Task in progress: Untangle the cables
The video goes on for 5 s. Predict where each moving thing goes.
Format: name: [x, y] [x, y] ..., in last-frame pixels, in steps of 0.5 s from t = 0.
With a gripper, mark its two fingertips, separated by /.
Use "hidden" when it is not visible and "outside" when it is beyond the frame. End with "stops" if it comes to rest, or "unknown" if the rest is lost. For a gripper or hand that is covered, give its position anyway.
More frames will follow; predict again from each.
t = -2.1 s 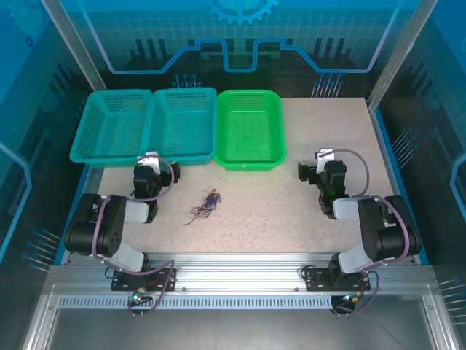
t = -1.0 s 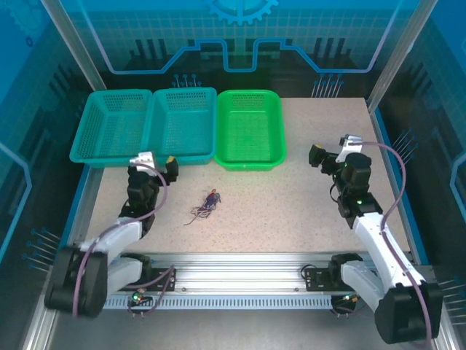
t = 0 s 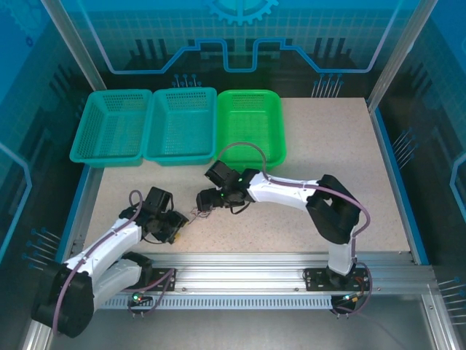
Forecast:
black cable: [205, 207] [205, 207] [205, 207] [205, 207] [205, 207] [204, 207] [205, 207] [218, 209] [222, 207] [222, 209] [234, 218]
black cable: [210, 202] [210, 202] [210, 202] [210, 202] [210, 202] [210, 202] [212, 207] [237, 212] [245, 213] [272, 215] [277, 208]
red cable: [208, 203] [208, 203] [208, 203] [208, 203] [208, 203] [208, 203] [209, 207] [233, 212] [241, 213] [268, 215] [274, 209]
white cable: [207, 206] [207, 206] [207, 206] [207, 206] [207, 206] [207, 206] [209, 209] [234, 214] [244, 215] [269, 216] [274, 209]
robot's left gripper: [179, 234]/[185, 224] [183, 230]/[188, 223] [183, 231]/[187, 225] [185, 229]/[187, 225] [189, 220]/[192, 215] [189, 217]/[189, 216] [179, 208]/[179, 208] [175, 201]/[175, 201] [178, 197]/[179, 197] [150, 200]/[150, 200] [177, 197]/[185, 192]
robot's right gripper: [203, 205]/[227, 201] [194, 203]/[219, 200] [194, 204]/[218, 202] [194, 205]/[218, 203] [194, 205]/[218, 203] [198, 205]/[216, 203] [211, 204]/[214, 203] [250, 211]/[259, 212] [237, 204]/[258, 205] [279, 206]/[283, 207] [283, 192]/[284, 193]

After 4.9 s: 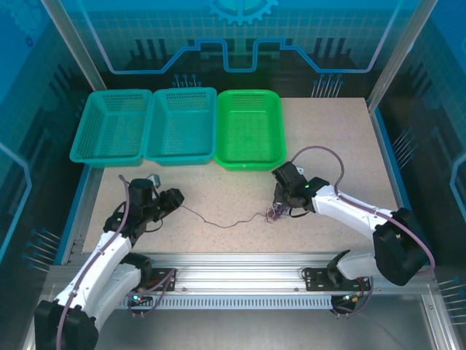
black cable: [234, 219] [237, 212] [240, 209] [229, 201] [225, 197] [221, 197] [186, 190] [214, 197] [222, 200] [220, 196] [208, 187]
black cable: [279, 210] [269, 195] [267, 197] [291, 218] [299, 225] stops
red cable: [275, 211] [268, 197] [265, 198] [279, 213] [287, 217] [288, 217] [297, 218] [298, 218] [296, 217] [293, 215] [293, 212]
white cable: [275, 212] [267, 189] [264, 192] [289, 216] [299, 223] stops
robot's left gripper: [174, 200]/[181, 195] [222, 199]/[233, 213] [251, 204]/[252, 206] [221, 180]/[222, 180] [227, 182]/[227, 182] [219, 180]/[219, 181] [196, 177]/[196, 177] [223, 184]/[223, 184] [232, 190]/[232, 191] [229, 187]/[229, 187] [197, 175]/[197, 175]
robot's right gripper: [284, 195]/[285, 195] [272, 176]/[273, 176] [269, 179]/[270, 178] [312, 211]/[315, 212] [255, 198]/[273, 191] [254, 199]/[254, 198] [306, 199]/[309, 200] [264, 188]/[278, 181] [240, 208]/[248, 193] [238, 194]/[239, 193] [278, 175]/[278, 175]

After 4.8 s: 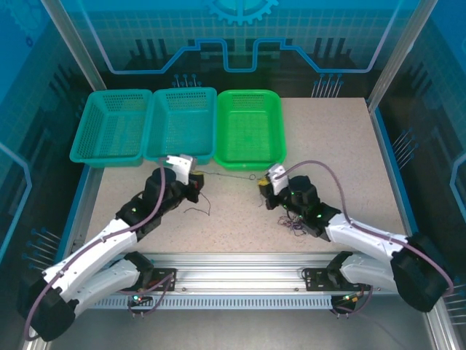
black cable: [210, 187] [205, 187] [215, 195] [222, 192] [198, 141] [154, 115] [125, 123] [123, 135] [129, 131] stops
robot's left gripper: [202, 174]/[203, 174] [198, 176]/[198, 176] [219, 188]/[219, 188] [225, 182]/[225, 182] [185, 118]/[185, 118] [126, 76]/[127, 76] [93, 82]/[93, 82] [93, 96]/[94, 96] [88, 101]/[102, 91] [195, 139]/[208, 138] [238, 190]/[248, 197]
robot's right gripper: [259, 182]/[260, 181] [302, 172]/[302, 172] [294, 189]/[304, 189] [256, 195]/[266, 187] [263, 175]/[278, 170] [262, 170]/[281, 167] [262, 175]/[281, 172] [265, 176]/[284, 175] [267, 175]/[288, 174] [297, 193]/[318, 201] [291, 211]/[292, 212]

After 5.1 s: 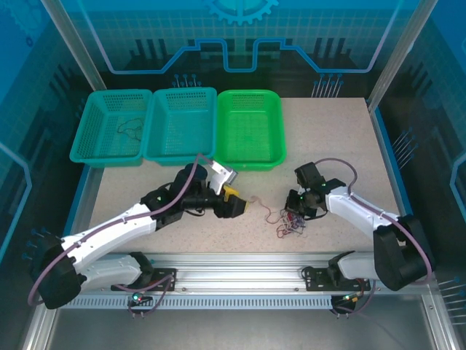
black cable: [293, 222] [264, 204] [256, 204] [251, 203] [252, 200] [247, 197] [246, 200] [246, 199] [246, 197] stops
red cable: [282, 219] [258, 201] [246, 203] [239, 203] [239, 202] [249, 199] [245, 207] [254, 211] [267, 214] [273, 217] [276, 219]
white cable: [293, 224] [261, 201] [248, 198] [241, 195] [242, 192] [258, 196] [262, 209] [266, 210] [272, 208] [274, 207] [275, 206]
robot's left gripper: [239, 195]/[248, 203] [247, 210]/[255, 220] [241, 193]/[244, 195] [232, 187]/[238, 185] [235, 193]/[235, 193] [203, 175]/[203, 175] [212, 187]/[212, 187] [214, 186]/[214, 186] [191, 182]/[191, 182] [194, 186]/[194, 186] [195, 188]/[195, 188]
robot's right gripper: [289, 210]/[289, 210] [263, 191]/[263, 191] [255, 194]/[256, 194] [247, 189]/[247, 189] [248, 186]/[248, 186] [309, 202]/[309, 203] [270, 193]/[286, 194] [224, 206]/[233, 198] [283, 194]/[284, 194] [300, 200]/[311, 204] [263, 203]/[280, 202]

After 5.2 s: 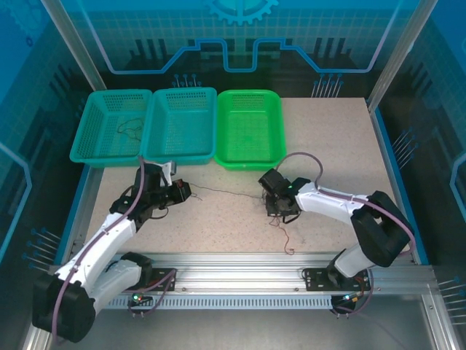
black cable: [242, 195] [239, 196] [237, 197] [239, 196] [241, 195] [243, 193] [238, 191] [229, 191] [219, 193] [216, 192] [215, 192]
red cable: [277, 220] [274, 204] [271, 187] [281, 187] [294, 191] [307, 195] [326, 201] [323, 205] [311, 207] [300, 208] [298, 206]
white cable: [275, 206] [271, 193] [267, 181] [278, 182] [292, 187] [307, 191] [323, 197] [323, 200] [316, 197] [295, 203] [293, 203]
robot's left gripper: [190, 188]/[190, 188] [188, 205]/[193, 204] [225, 189]/[234, 199] [248, 187]/[250, 192] [236, 179]/[236, 179] [214, 178]/[215, 178] [186, 168]/[186, 168] [165, 169]/[165, 169] [172, 171]/[172, 171] stops
robot's right gripper: [276, 209]/[279, 209] [296, 194]/[297, 194] [281, 181]/[281, 181] [276, 184]/[276, 184] [292, 177]/[293, 177] [323, 194]/[324, 194] [346, 208]/[347, 209] [356, 211]/[357, 212] [318, 202]/[328, 208] [269, 209]/[280, 204] [265, 213]/[275, 207]

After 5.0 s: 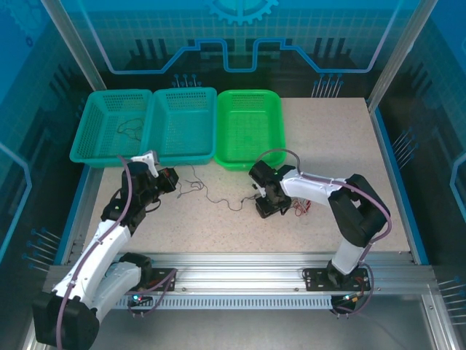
black cable: [215, 192] [214, 185] [196, 190] [169, 191] [156, 179] [133, 158] [111, 138] [112, 146] stops
red cable: [298, 206] [308, 206] [327, 214] [331, 217] [328, 219] [326, 220] [324, 220] [319, 218] [303, 211] stops
white cable: [293, 203] [304, 201] [321, 205] [324, 207] [319, 212] [316, 212] [314, 213] [311, 212] [300, 206] stops
robot's left gripper: [175, 171]/[175, 171] [158, 170]/[158, 169] [147, 174]/[147, 173] [135, 174]/[135, 173] [136, 128]/[136, 128] [113, 63]/[113, 63] [74, 70]/[74, 70] [90, 107]/[98, 99] [164, 98]/[174, 96] [250, 182]/[257, 190] [282, 203]/[289, 212]
robot's right gripper: [265, 213]/[275, 207] [282, 204]/[283, 204] [338, 204]/[339, 204] [352, 204]/[352, 205] [321, 202]/[321, 202] [318, 204]/[318, 205] [319, 204]/[319, 204] [313, 204]/[313, 204] [292, 190]/[293, 191] stops

